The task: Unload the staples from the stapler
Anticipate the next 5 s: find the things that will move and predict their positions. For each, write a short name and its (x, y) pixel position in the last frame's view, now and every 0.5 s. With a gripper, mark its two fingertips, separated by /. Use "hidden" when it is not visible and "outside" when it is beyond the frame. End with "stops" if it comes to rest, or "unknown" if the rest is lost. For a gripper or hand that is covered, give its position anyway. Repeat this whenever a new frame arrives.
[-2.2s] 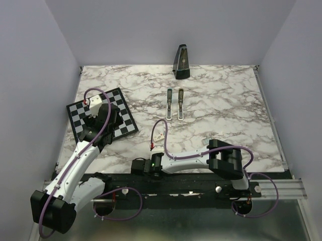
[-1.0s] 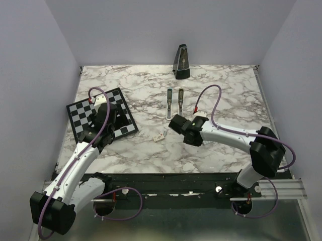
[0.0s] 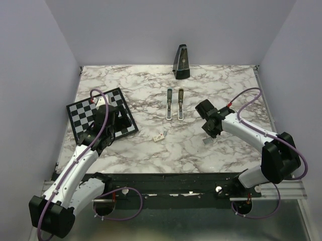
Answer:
robot's left gripper: (112, 124)/(128, 119) (112, 124)/(128, 118) (111, 124)/(128, 118) (111, 124)/(128, 118) (111, 123)/(127, 118) (111, 123)/(127, 118) (111, 124)/(127, 118) (110, 123)/(126, 118) (106, 122)/(123, 116) stops
robot's right gripper: (208, 131)/(211, 134) (210, 135)/(213, 138) (209, 134)/(212, 139) (208, 128)/(211, 130) (209, 127)/(210, 127) (209, 135)/(209, 135) (208, 133)/(208, 133) (182, 120)/(184, 121) (167, 127)/(169, 127) (165, 130)/(171, 132) (163, 130)/(168, 132)

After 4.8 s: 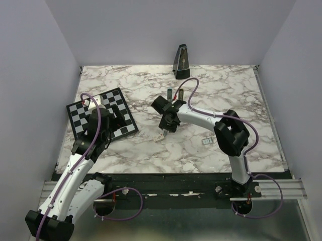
robot's left gripper: (106, 122)/(122, 116) (106, 122)/(122, 116) (106, 122)/(122, 116) (106, 122)/(122, 116) (106, 122)/(122, 116) (106, 122)/(122, 116) (106, 122)/(122, 116) (105, 121)/(122, 115) (105, 121)/(121, 115) (106, 121)/(122, 115) (115, 121)/(131, 118)
robot's right gripper: (163, 129)/(169, 131) (163, 130)/(169, 132) (164, 131)/(167, 132) (165, 132)/(167, 133) (176, 135)/(177, 135) (201, 135)/(203, 135) (205, 137)/(207, 137) (204, 139)/(206, 139) (204, 139)/(207, 139) (204, 135)/(208, 135) (179, 128)/(184, 128)

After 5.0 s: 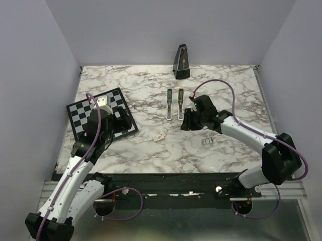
small white staple box sleeve: (159, 138) (159, 138) (159, 138) (159, 138) (159, 140) (163, 146) (166, 149) stops
robot's left gripper: (115, 120)/(130, 118) (128, 134)/(140, 132) (132, 135)/(143, 132) (132, 136)/(143, 132) (133, 137)/(143, 133) (139, 138)/(149, 136) (146, 138)/(157, 136) (146, 134)/(156, 133) (144, 137)/(155, 135) stops
robot's right gripper: (181, 129)/(186, 128) (165, 133)/(170, 132) (162, 136)/(166, 135) (161, 136)/(164, 136) (162, 137)/(162, 137) (170, 147)/(170, 147) (177, 143)/(180, 144) (212, 125)/(223, 130) (212, 130)/(219, 134) (208, 136)/(216, 139) (202, 140)/(208, 143)

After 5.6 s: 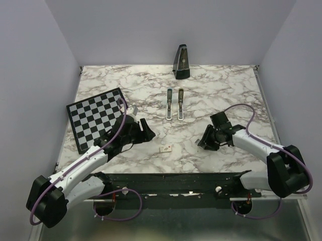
robot's left gripper: (145, 136)/(155, 134) (144, 136)/(154, 134) (146, 140)/(156, 138) (150, 142)/(160, 140) (154, 145)/(163, 143) (154, 144)/(163, 143) (153, 144)/(163, 143) (149, 136)/(159, 134) (144, 136)/(154, 134) (145, 137)/(154, 135) (144, 140)/(154, 138)
robot's right gripper: (199, 145)/(204, 148) (199, 133)/(207, 136) (194, 138)/(201, 138) (189, 144)/(195, 145) (198, 142)/(207, 143) (198, 150)/(207, 152) (187, 147)/(196, 148) (188, 129)/(198, 127) (195, 141)/(204, 139) (195, 145)/(203, 143) (196, 143)/(201, 142)

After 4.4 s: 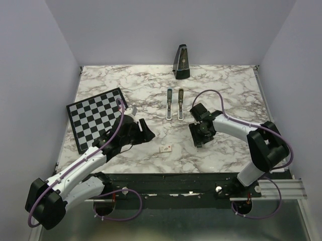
small grey tray of staples: (199, 144) (199, 143) (195, 143) hidden hidden (176, 149) (175, 150) (174, 149) (173, 148) hidden hidden
robot's left gripper: (145, 137)/(154, 135) (144, 140)/(154, 138) (144, 140)/(154, 138) (138, 138)/(147, 133) (137, 141)/(146, 136) (142, 145)/(149, 141) (150, 145)/(157, 141) (151, 145)/(157, 141) (149, 146)/(156, 142) (145, 141)/(151, 136) (145, 141)/(151, 137)
robot's right gripper: (195, 145)/(203, 143) (196, 143)/(201, 142) (186, 146)/(190, 143) (182, 151)/(184, 147) (178, 152)/(178, 147) (180, 154)/(180, 146) (178, 155)/(177, 147) (177, 154)/(176, 147) (176, 152)/(175, 145) (176, 155)/(175, 147) (177, 155)/(177, 148)

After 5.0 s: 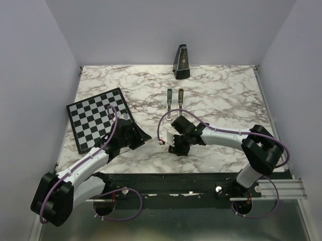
robot's left gripper: (145, 141)/(151, 137) (144, 142)/(150, 137) (146, 145)/(152, 140) (151, 146)/(156, 142) (155, 148)/(159, 144) (157, 149)/(161, 146) (158, 149)/(162, 147) stops

